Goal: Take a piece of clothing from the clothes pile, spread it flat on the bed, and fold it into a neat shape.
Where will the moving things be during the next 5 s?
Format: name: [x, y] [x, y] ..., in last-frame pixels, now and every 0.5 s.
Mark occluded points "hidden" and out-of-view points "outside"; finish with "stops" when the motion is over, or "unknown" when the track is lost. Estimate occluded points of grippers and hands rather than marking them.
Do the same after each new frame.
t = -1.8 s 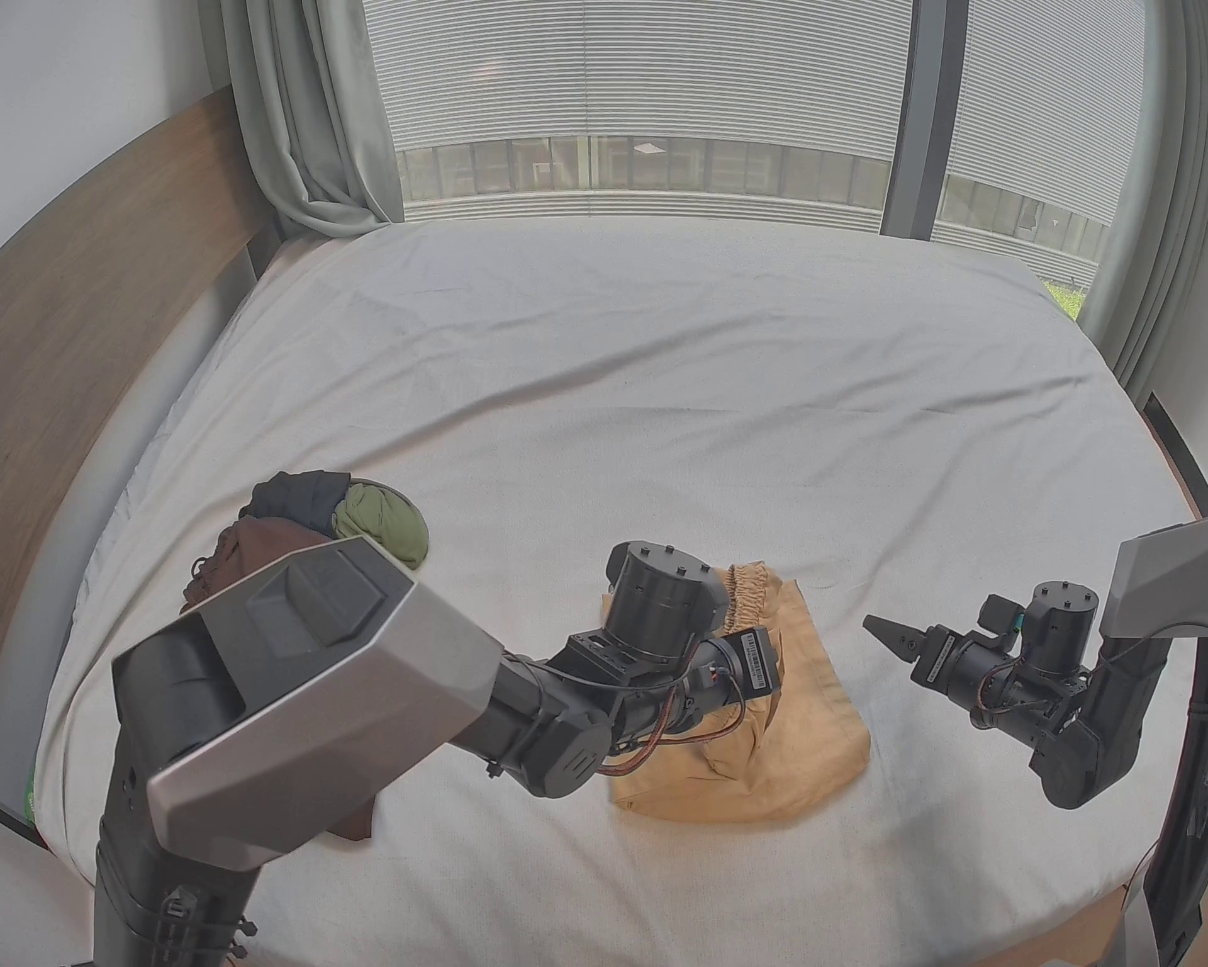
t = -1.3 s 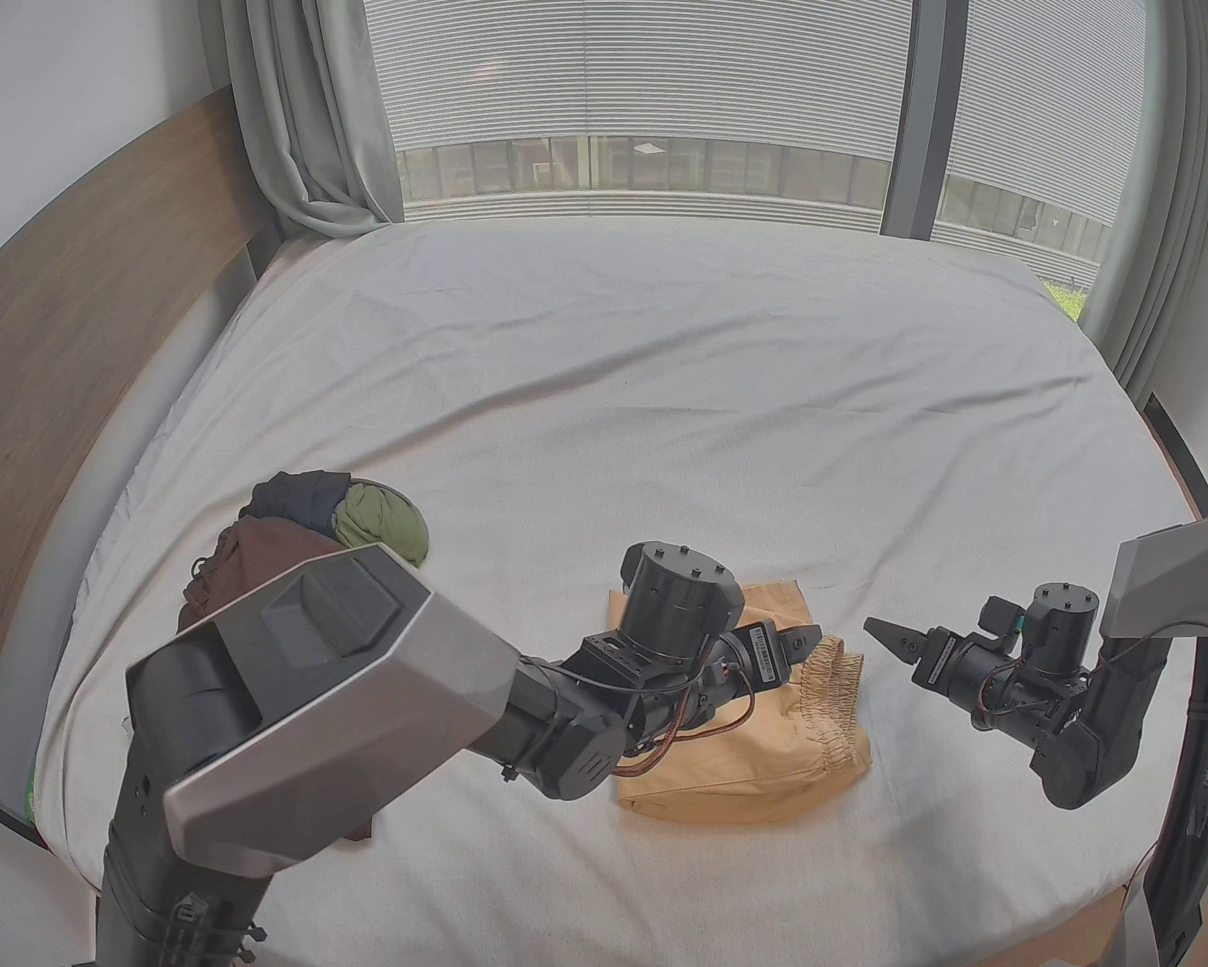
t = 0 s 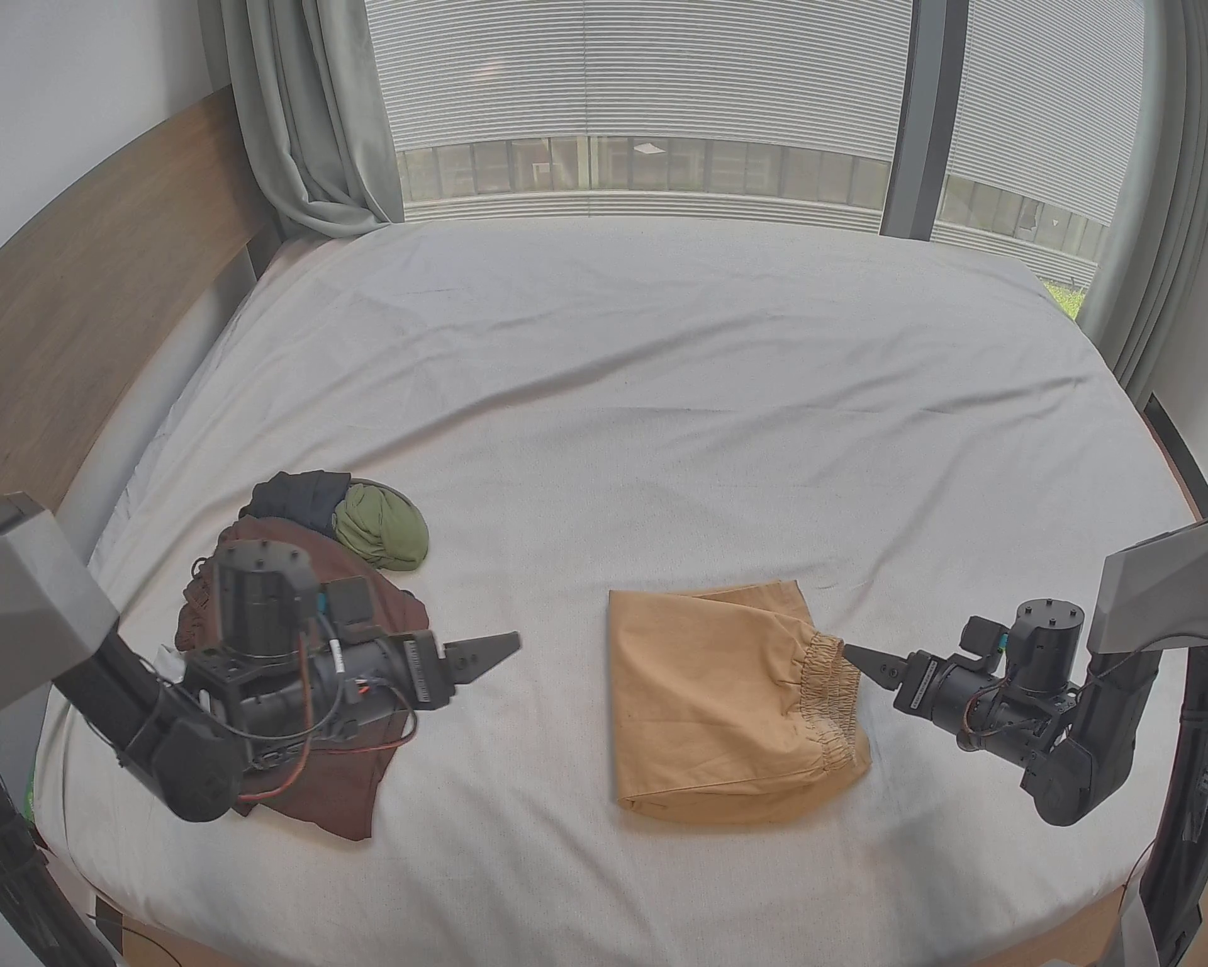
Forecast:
tan shorts: [732, 704] [732, 704] [732, 704] [732, 704] [732, 704] [729, 704] [727, 704] [719, 693] [719, 665] [706, 600] [684, 528]
robot's left gripper: [455, 648] [331, 670] [328, 728] [332, 742] stops
robot's right gripper: [891, 664] [883, 680] [875, 718] [843, 742] [821, 751] [820, 753] [816, 752] [806, 709] [800, 645] [783, 561] [755, 482]

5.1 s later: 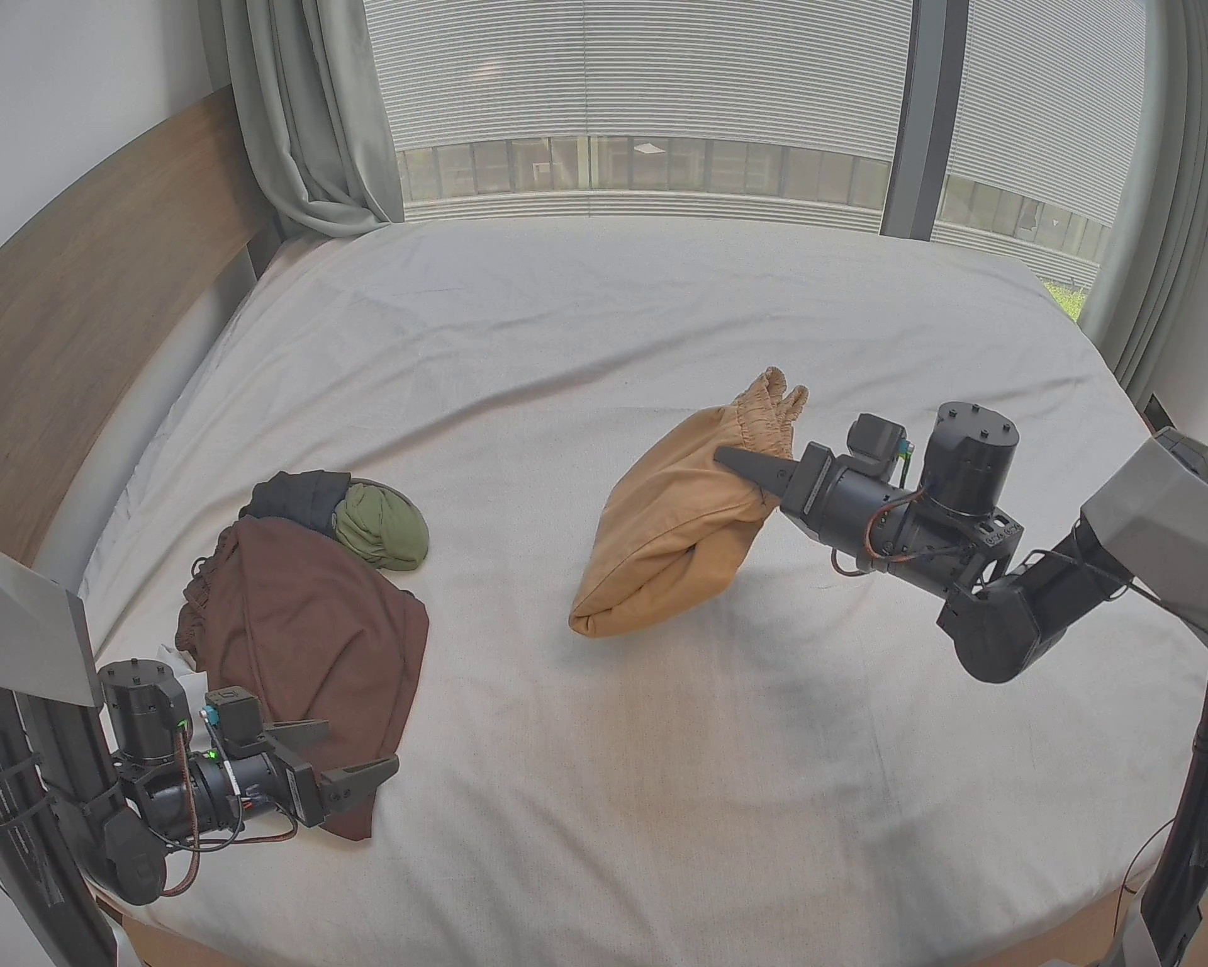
tan shorts: [679, 514] [657, 483] [638, 463] [633, 486] [655, 543] [664, 548] [672, 553] stops
robot's right gripper: [749, 465] [718, 436] [692, 416] [687, 446] [732, 539] [749, 566] [773, 563] [793, 472] [739, 507] [747, 547] [766, 529]

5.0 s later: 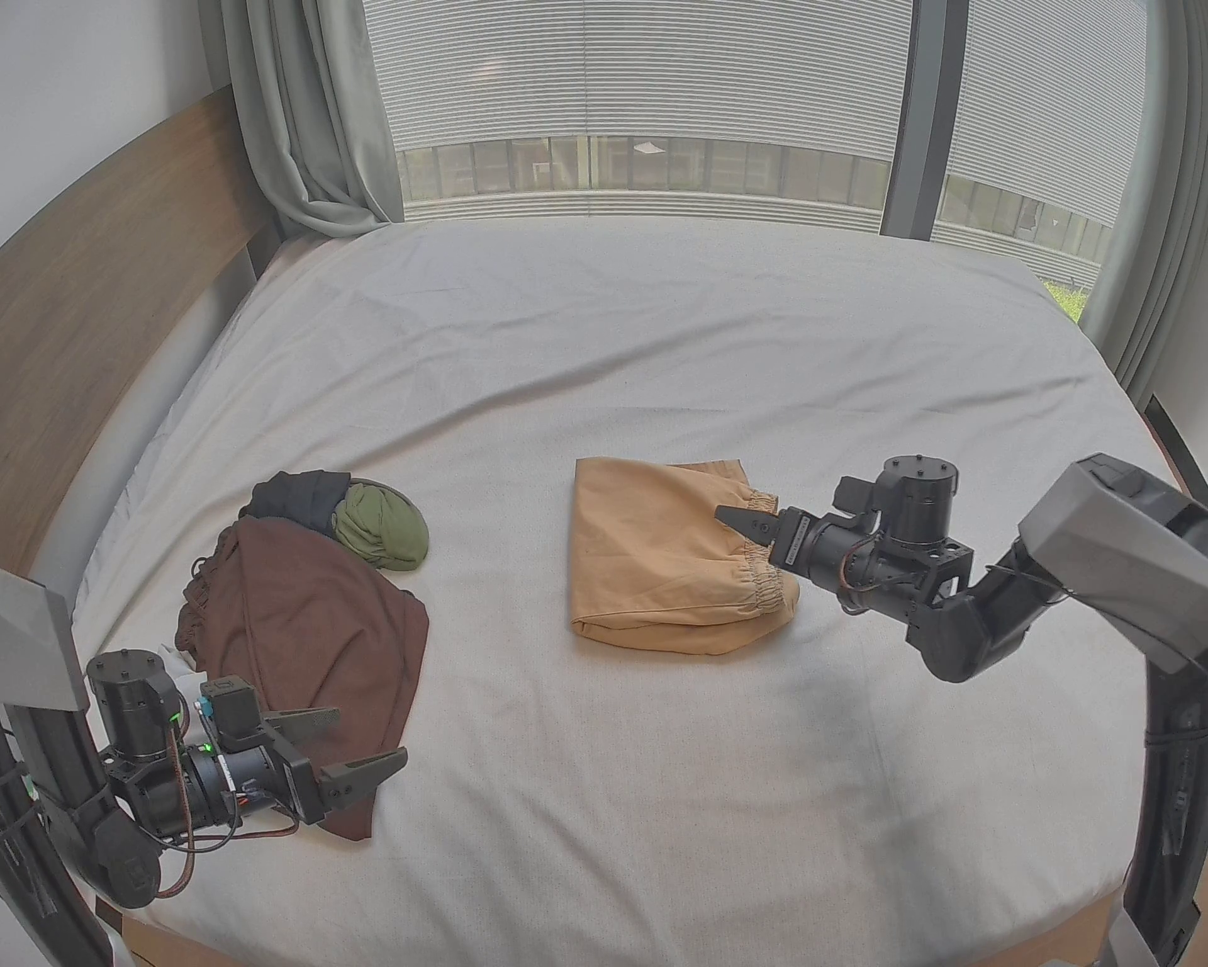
robot's left gripper: [346, 740] [366, 710] [342, 704] [268, 785] [213, 870] [178, 912] [147, 919] [111, 882] [77, 851] [64, 841] [67, 845]
robot's right gripper: [766, 529] [868, 575] [968, 668] [1021, 692] [1110, 719] [1166, 795] [1194, 789] [1185, 802] [1197, 789] [1199, 788] [1184, 803]

